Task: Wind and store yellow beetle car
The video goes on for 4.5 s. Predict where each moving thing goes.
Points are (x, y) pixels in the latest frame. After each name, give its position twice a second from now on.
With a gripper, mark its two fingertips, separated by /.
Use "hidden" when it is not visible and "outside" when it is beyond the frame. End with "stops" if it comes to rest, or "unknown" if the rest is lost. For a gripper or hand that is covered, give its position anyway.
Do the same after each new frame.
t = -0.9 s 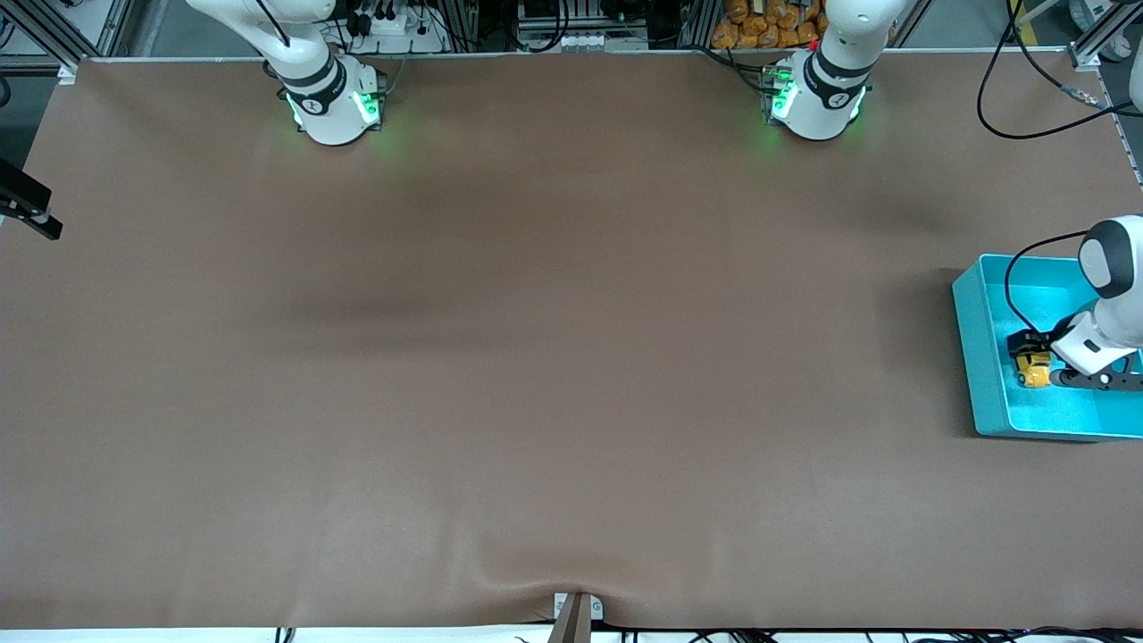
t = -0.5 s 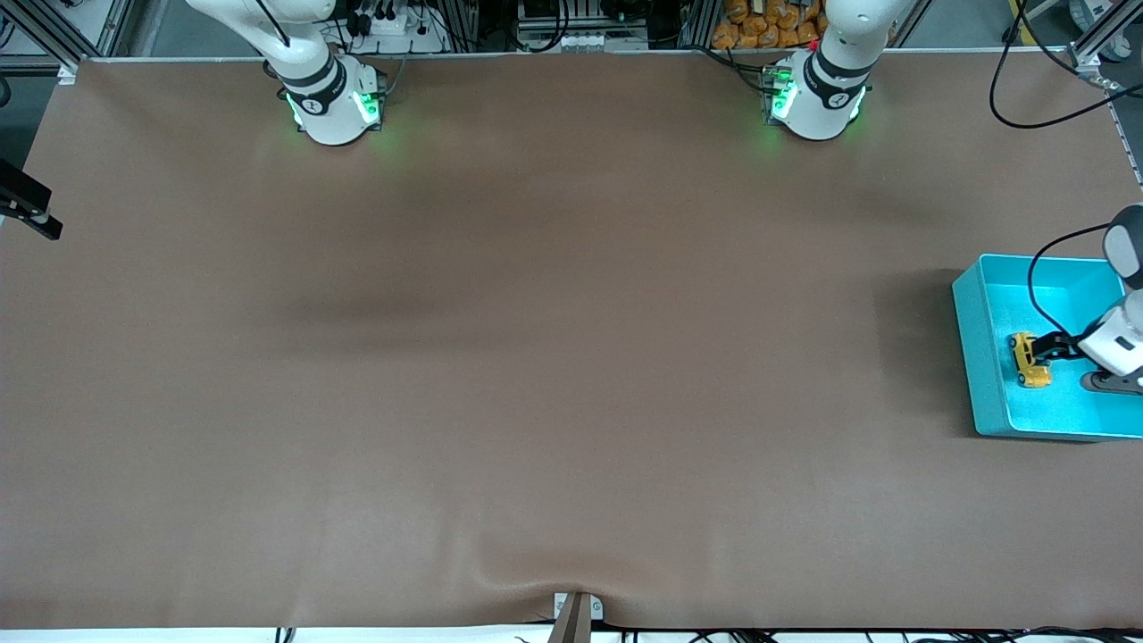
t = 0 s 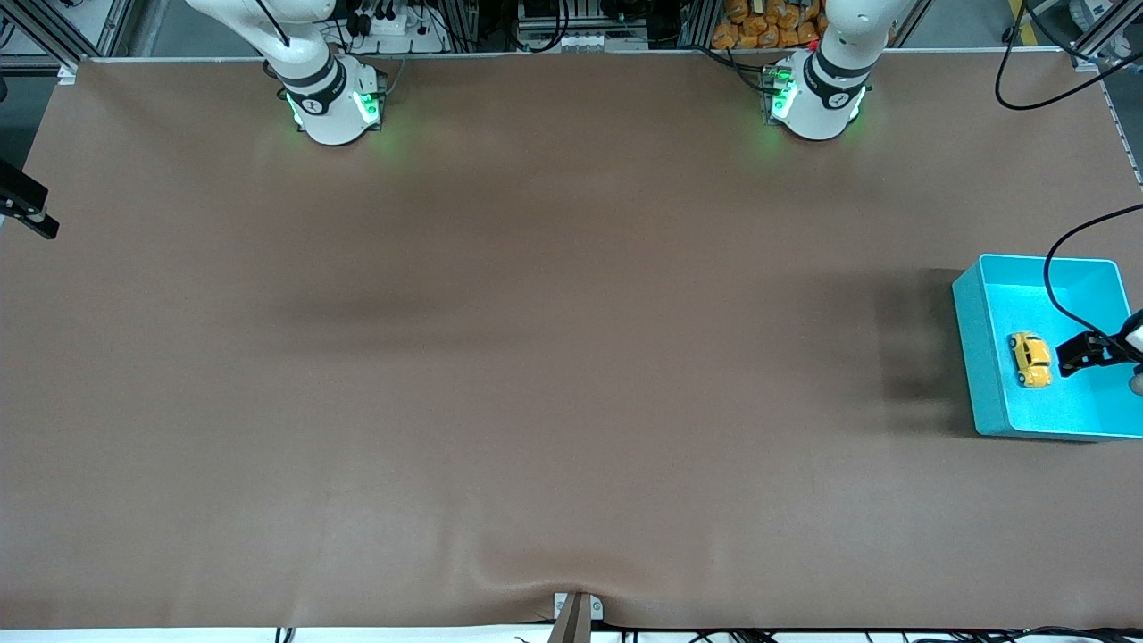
robot's left gripper: (1066, 372)/(1135, 375) (1044, 362)/(1113, 359) (984, 328)/(1054, 320) (959, 266)/(1033, 260) (950, 232)/(1028, 228) (953, 214)/(1032, 211) (968, 196)/(1050, 198) (971, 180)/(1051, 187) stops
robot's right gripper: outside/(52, 233) outside/(54, 233) outside/(60, 231) (14, 233)/(93, 228) (42, 231)/(116, 227) (43, 234)/(118, 229) stops

